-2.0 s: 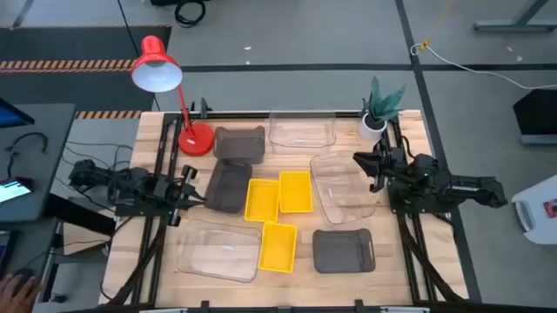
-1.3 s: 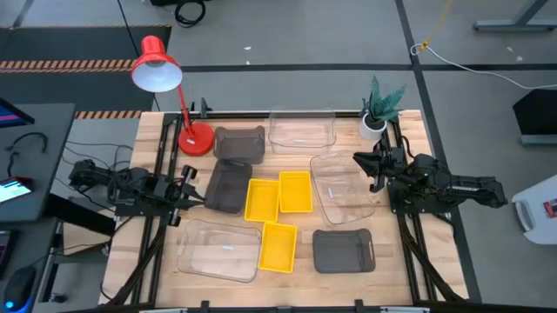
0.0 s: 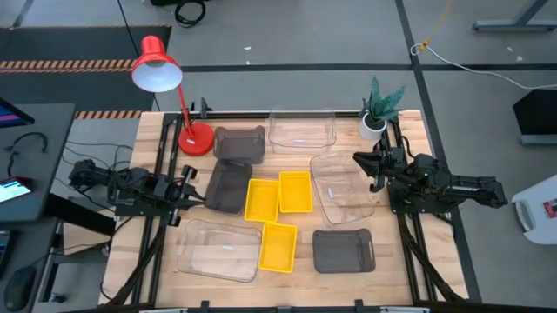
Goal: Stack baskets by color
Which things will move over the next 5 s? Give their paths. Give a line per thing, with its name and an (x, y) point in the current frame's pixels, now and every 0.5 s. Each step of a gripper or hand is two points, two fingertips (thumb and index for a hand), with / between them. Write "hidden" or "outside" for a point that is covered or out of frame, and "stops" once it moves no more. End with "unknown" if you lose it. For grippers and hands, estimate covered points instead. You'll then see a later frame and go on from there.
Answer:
robot's left gripper: (204, 201)/(204, 203) (200, 194)/(200, 197) (195, 190)/(195, 192) (203, 189)/(202, 192) (202, 189)/(201, 191) (210, 183)/(210, 183) stops
robot's right gripper: (353, 156)/(354, 153) (359, 147)/(360, 145) (362, 146)/(362, 144) (348, 175)/(347, 172) (341, 178)/(340, 174) (335, 188)/(335, 184) (334, 192)/(333, 188) (337, 197)/(336, 191) (344, 207)/(343, 201) (347, 224)/(345, 217) (353, 227)/(351, 220)

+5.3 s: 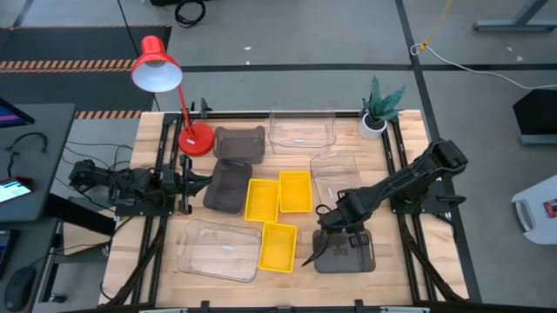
clear plastic basket: (340, 185) (340, 182) (339, 179) (339, 177) (322, 159) (305, 141) (293, 123) (291, 110) (299, 110) (305, 115) (306, 121)
robot's right gripper: (352, 227)/(351, 221) (352, 224)/(352, 223) (356, 218)/(356, 218) (354, 213)/(354, 212) (346, 194)/(346, 194) (332, 164)/(331, 164) (335, 139)/(334, 139) (330, 113)/(330, 113) (335, 111)/(334, 111) (337, 116)/(337, 116) (339, 120)/(339, 120)

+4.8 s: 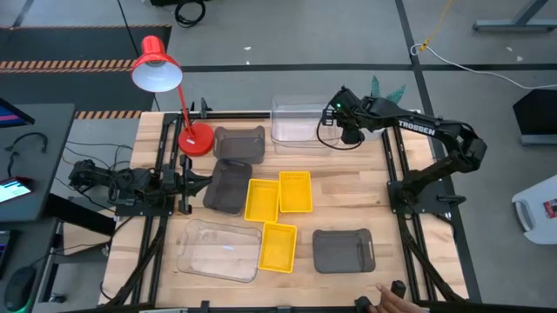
clear plastic basket: (306, 119) (306, 123) (308, 123) (308, 117) (308, 124) (307, 134) (307, 137) stops
clear plastic basket: (305, 131) (305, 131) (307, 131) (307, 133) (306, 137) (306, 140) stops
hand on the right: (369, 306)/(377, 285) (368, 305)/(386, 283) (375, 308)/(391, 288) (379, 310)/(393, 287) (380, 311)/(389, 292) (381, 311)/(384, 300) outside outside outside outside outside
robot's right gripper: (339, 119)/(339, 119) (341, 122)/(337, 121) (346, 125)/(340, 122) (342, 127)/(341, 127) (341, 126)/(341, 126) (342, 138)/(342, 138) (339, 145)/(338, 144) (342, 147)/(337, 144) (325, 148)/(324, 142) (315, 172)/(315, 167) (318, 183)/(318, 179)

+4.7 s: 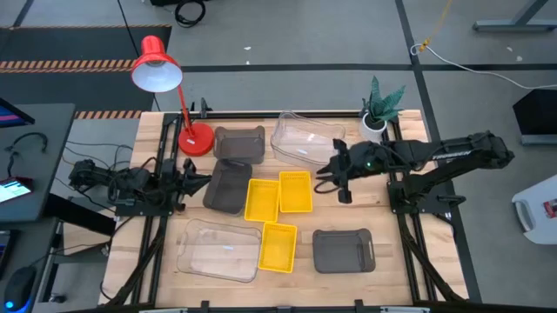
robot's left gripper: (210, 178)/(210, 179) (215, 189)/(215, 189) (222, 207)/(222, 208) (219, 227)/(219, 228) (222, 236)/(223, 238) (235, 245)/(236, 254) (219, 265)/(219, 273) (213, 274)/(215, 285) (218, 273)/(219, 286) (214, 277)/(214, 288) (214, 281)/(214, 282)
robot's right gripper: (317, 178)/(317, 174) (318, 183)/(318, 178) (325, 172)/(325, 168) (328, 169)/(329, 165) (328, 170)/(329, 165) (328, 169)/(329, 165) (328, 170)/(329, 165) (326, 165)/(327, 161) stops

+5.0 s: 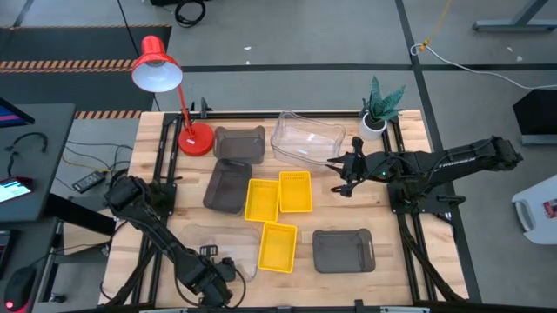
clear plastic basket: (307, 139) (307, 139) (307, 139) (307, 139) (307, 139) (307, 139) (307, 139) (304, 140) (301, 142) (300, 143) (297, 144)
clear plastic basket: (218, 252) (215, 240) (242, 203) (269, 167) (296, 134) (314, 121) (312, 123) (308, 131) (302, 135) (301, 136) (296, 135)
robot's left gripper: (214, 281)/(214, 282) (212, 277)/(212, 278) (234, 251)/(233, 251) (259, 203)/(259, 203) (292, 153)/(292, 154) (306, 144)/(306, 144) (303, 147)/(302, 147) (298, 153)/(298, 153) (296, 154)/(295, 161) (298, 157)/(297, 161) (290, 155)/(290, 155)
robot's right gripper: (326, 165)/(327, 161) (326, 164)/(327, 160) (337, 156)/(339, 152) (348, 154)/(349, 150) (351, 152)/(352, 148) (354, 149)/(355, 145) (360, 146)/(361, 142) (360, 146)/(362, 142) (359, 148)/(361, 144) stops

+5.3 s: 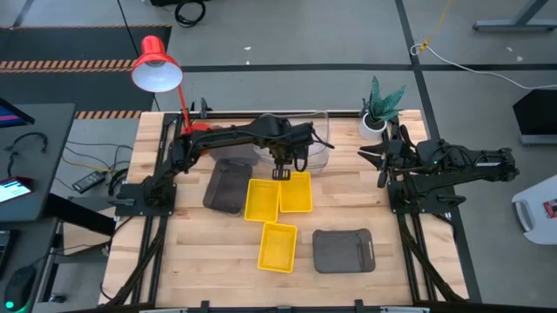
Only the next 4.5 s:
robot's left gripper: (288, 159)/(288, 160) (284, 161)/(284, 161) (279, 159)/(279, 160) (280, 161)/(280, 164) (283, 157)/(282, 166) (283, 169)/(283, 176) (263, 203)/(262, 211) (260, 209)/(259, 216) (255, 211)/(253, 218) (238, 207)/(238, 215)

